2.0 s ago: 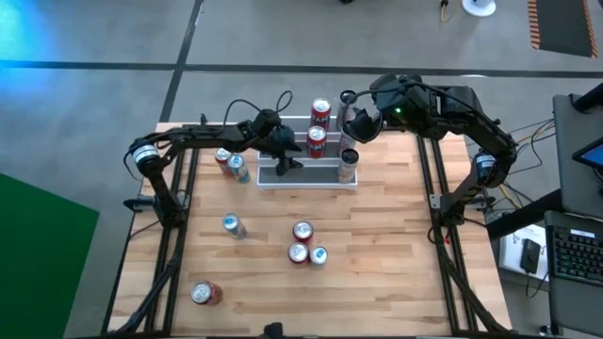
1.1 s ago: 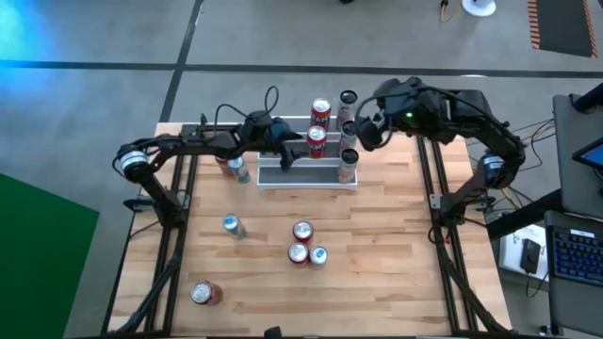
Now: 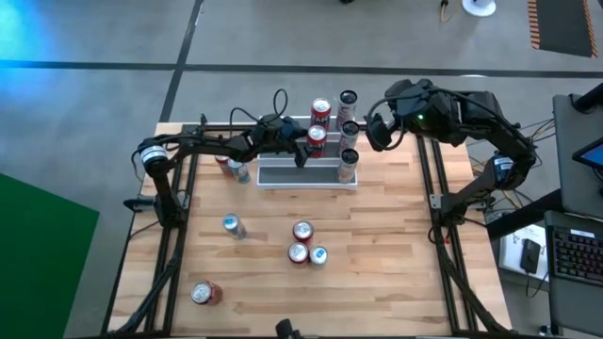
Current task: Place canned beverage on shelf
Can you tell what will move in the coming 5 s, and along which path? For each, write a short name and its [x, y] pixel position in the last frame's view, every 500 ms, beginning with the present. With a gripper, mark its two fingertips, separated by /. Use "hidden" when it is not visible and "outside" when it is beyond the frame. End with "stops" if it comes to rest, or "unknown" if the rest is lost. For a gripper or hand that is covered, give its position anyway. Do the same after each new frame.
robot's left gripper: [313, 134]/[320, 148] [316, 134]/[324, 147] [316, 134]/[324, 147] [317, 135]/[325, 147] [315, 132]/[326, 148] [296, 131]/[307, 149] [277, 137]/[289, 156] [253, 164]/[269, 179] [217, 148]/[233, 160] [206, 144]/[220, 155] [219, 149]/[231, 161]
robot's right gripper: [365, 118]/[385, 99] [368, 116]/[388, 97] [372, 117]/[392, 98] [373, 117]/[393, 98] [372, 118]/[393, 99] [374, 120]/[394, 102] [344, 157]/[355, 138] [320, 220]/[324, 198] [306, 227]/[310, 205] [304, 212]/[311, 191] [302, 193]/[311, 175]

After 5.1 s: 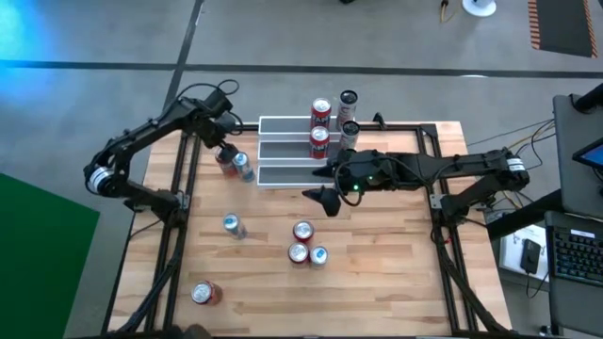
red soda can: [227, 164] [226, 163] [227, 162] [226, 158] [222, 147] [228, 148] [242, 155] [262, 160] [287, 163] [312, 167] [315, 168]
robot's left gripper: [219, 147]/[231, 158] [213, 142]/[226, 155] [215, 148]/[229, 161] [217, 154]/[228, 164] [211, 144]/[222, 155] [209, 128]/[221, 140] [225, 141]/[237, 154] [253, 156]/[264, 170] [291, 151]/[301, 165] [300, 154]/[310, 168] [305, 161]/[316, 173]
robot's right gripper: [302, 193]/[311, 175] [303, 193]/[311, 175] [304, 191]/[313, 173] [304, 191]/[313, 173] [303, 191]/[313, 173] [311, 192]/[319, 174] [344, 177]/[355, 160] [361, 177]/[375, 162] [375, 181]/[390, 166] [388, 182]/[404, 168] [389, 182]/[404, 167]

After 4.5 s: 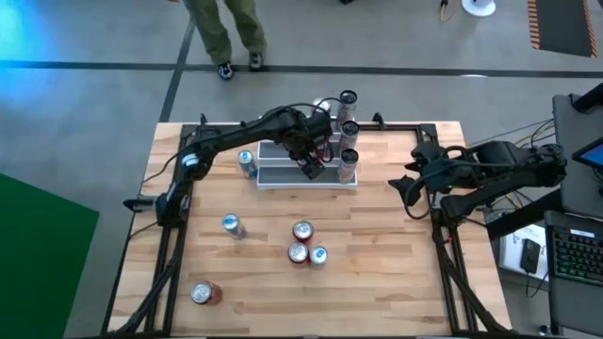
robot's left gripper: [300, 154]/[310, 168] [305, 161]/[316, 173] [306, 162]/[317, 174] [306, 159]/[321, 175] [307, 144]/[321, 162] [304, 129]/[317, 149] [283, 146]/[290, 165] [272, 165]/[278, 176] [267, 201]/[268, 208] [258, 220]/[258, 227] [257, 220]/[258, 231]
robot's right gripper: [388, 182]/[404, 168] [389, 182]/[404, 167] [389, 182]/[404, 167] [389, 182]/[404, 168] [389, 183]/[404, 168] [359, 189]/[367, 169] [319, 195]/[325, 172] [284, 214]/[288, 199] [293, 230]/[298, 220] [311, 254]/[322, 240] [313, 264]/[325, 242]

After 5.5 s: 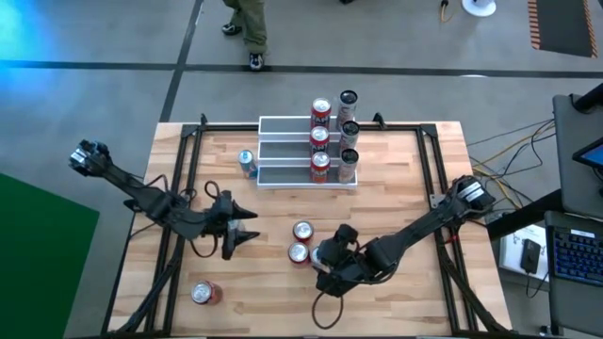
slim blue and silver can: [318, 257] [318, 257] [317, 258] [316, 259] [315, 260] [313, 250] [311, 238] [309, 226] [310, 216] [312, 215] [313, 212]
red soda can: [302, 234] [302, 234] [302, 234] [302, 234] [302, 234] [302, 234] [301, 230] [296, 225] stops
robot's left gripper: [258, 217]/[260, 233] [259, 218]/[261, 234] [259, 218]/[261, 234] [259, 223]/[260, 239] [259, 224]/[260, 241] [263, 219]/[264, 235] [265, 206]/[270, 225] [278, 203]/[283, 224] [295, 203]/[302, 226] [310, 207]/[316, 227] [312, 203]/[317, 217]
robot's right gripper: [314, 267]/[323, 244] [313, 264]/[319, 249] [313, 263]/[319, 249] [313, 263]/[319, 249] [310, 267]/[314, 252] [309, 260]/[312, 244] [309, 242]/[312, 226] [305, 230]/[307, 214] [306, 221]/[310, 205] stops

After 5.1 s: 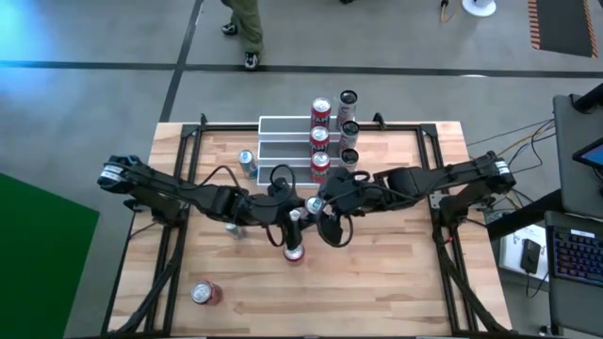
slim blue and silver can: [313, 211] [313, 191] [298, 144] [294, 125] [295, 120] [296, 115] stops
robot's left gripper: [313, 203]/[318, 216] [311, 182]/[318, 195] [300, 137]/[306, 149] [294, 111]/[297, 122] [298, 108]/[299, 119] [299, 106]/[301, 118] [301, 107]/[302, 116] [300, 108]/[301, 119] [295, 100]/[296, 115] [280, 106]/[281, 121] [263, 118]/[268, 132]
robot's right gripper: [308, 217]/[313, 201] [328, 192]/[334, 172] [335, 176]/[343, 156] [335, 144]/[348, 130] [338, 129]/[352, 118] [338, 127]/[353, 117] [339, 128]/[353, 119] [339, 127]/[354, 117] [341, 127]/[356, 117] [338, 139]/[351, 127] [337, 154]/[348, 140]

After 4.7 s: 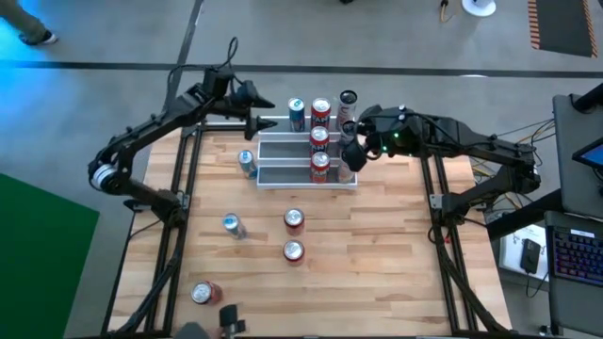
robot's left gripper: [274, 107]/[276, 123] [263, 131]/[268, 145] [265, 148]/[272, 162] [247, 151]/[260, 160] [239, 149]/[253, 157] [219, 148]/[234, 155] [208, 154]/[222, 161] [204, 156]/[214, 159] [210, 163]/[217, 163] [214, 156]/[219, 155] [222, 147]/[226, 146]
robot's right gripper: [337, 143]/[349, 130] [336, 163]/[345, 149] [328, 182]/[335, 168] [332, 202]/[337, 187] [310, 188]/[316, 174] [272, 184]/[279, 169] [258, 173]/[265, 157] [256, 170]/[261, 153] [250, 167]/[254, 149] [246, 166]/[250, 149] [244, 166]/[249, 144]

